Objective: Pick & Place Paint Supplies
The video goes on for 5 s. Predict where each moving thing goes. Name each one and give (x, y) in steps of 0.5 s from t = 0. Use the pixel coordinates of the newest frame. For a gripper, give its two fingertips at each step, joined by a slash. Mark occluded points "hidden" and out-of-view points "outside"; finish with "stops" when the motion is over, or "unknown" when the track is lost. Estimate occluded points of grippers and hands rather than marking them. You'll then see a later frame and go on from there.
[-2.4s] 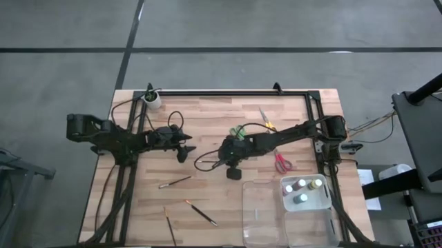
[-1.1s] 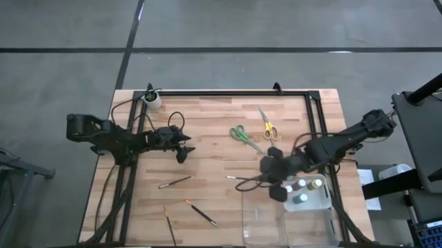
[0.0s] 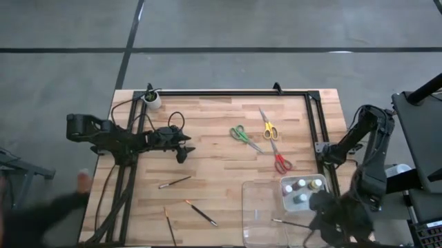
thin white-tipped paintbrush: (293, 224) (306, 230) (308, 232) (305, 231) (302, 230) stops
robot's right gripper: (311, 229)/(311, 229) (326, 235)/(326, 235) (326, 240)/(326, 240) (322, 239)/(322, 239) (322, 239)/(322, 239) (322, 242)/(323, 237) (323, 245)/(324, 240) (308, 226)/(309, 222) (281, 190)/(281, 185) (248, 161)/(248, 156) (228, 157)/(226, 152)

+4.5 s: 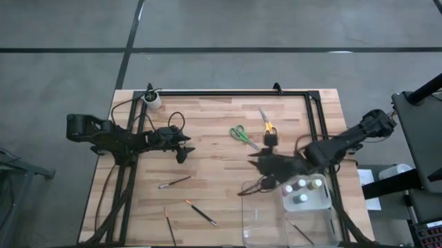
robot's right gripper: (248, 161)/(248, 156) (228, 157)/(226, 152) (211, 157)/(210, 153) (197, 170)/(196, 166) (193, 176)/(192, 173) (190, 178)/(189, 174) (190, 181)/(188, 174) (189, 182)/(187, 175) (189, 182)/(187, 175) (189, 181)/(187, 175) (190, 177)/(190, 177)

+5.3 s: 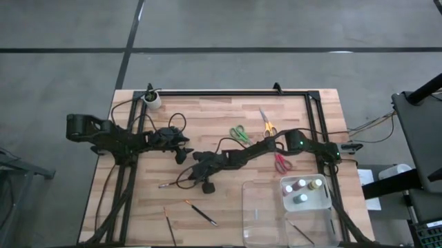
flat paintbrush with silver ferrule: (175, 183) (173, 182) (172, 182) (170, 184) (171, 186) (187, 180) (212, 171) (237, 174) (258, 183) (282, 196) (303, 207)
robot's right gripper: (190, 177)/(190, 177) (189, 177)/(189, 177) (187, 177)/(187, 177) (184, 178)/(184, 177) (186, 180)/(186, 180) (203, 174)/(203, 174) (233, 165)/(233, 165) (255, 172)/(255, 172) (277, 180)/(277, 180) (300, 192)/(300, 192) (323, 204)/(323, 204)

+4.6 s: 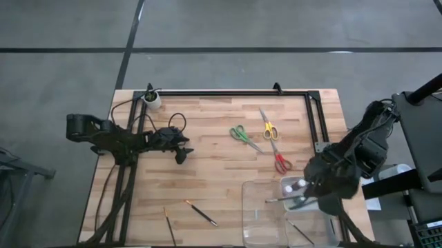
flat paintbrush with silver ferrule: (287, 198) (307, 209) (310, 217) (313, 224) (311, 230) (309, 229) (308, 227) (307, 229) (307, 225) (308, 221) (308, 221)
robot's right gripper: (305, 197)/(304, 196) (325, 207)/(325, 206) (332, 223)/(332, 223) (329, 228)/(329, 228) (326, 234)/(326, 234) (323, 233)/(323, 232) (322, 232)/(322, 231) (323, 234)/(324, 229) (321, 234)/(322, 228) (312, 211)/(313, 205) (292, 179)/(293, 173)

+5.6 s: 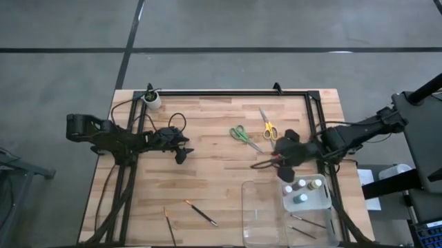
robot's right gripper: (269, 161)/(271, 155) (247, 165)/(248, 159) (224, 176)/(226, 170) (209, 188)/(212, 183) (205, 201)/(207, 195) (201, 210)/(203, 204) (200, 215)/(202, 210) (198, 217)/(200, 212) (200, 215)/(201, 210) stops

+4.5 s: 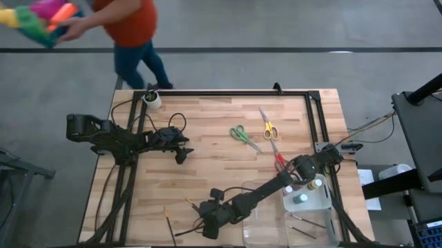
robot's right gripper: (200, 214)/(202, 209) (199, 213)/(200, 207) (199, 210)/(200, 204) (200, 210)/(201, 204) (201, 213)/(202, 207) (204, 210)/(205, 205) (208, 204)/(209, 198) (208, 206)/(209, 201) (209, 210)/(209, 205) (209, 208)/(209, 208) (208, 209)/(208, 209)

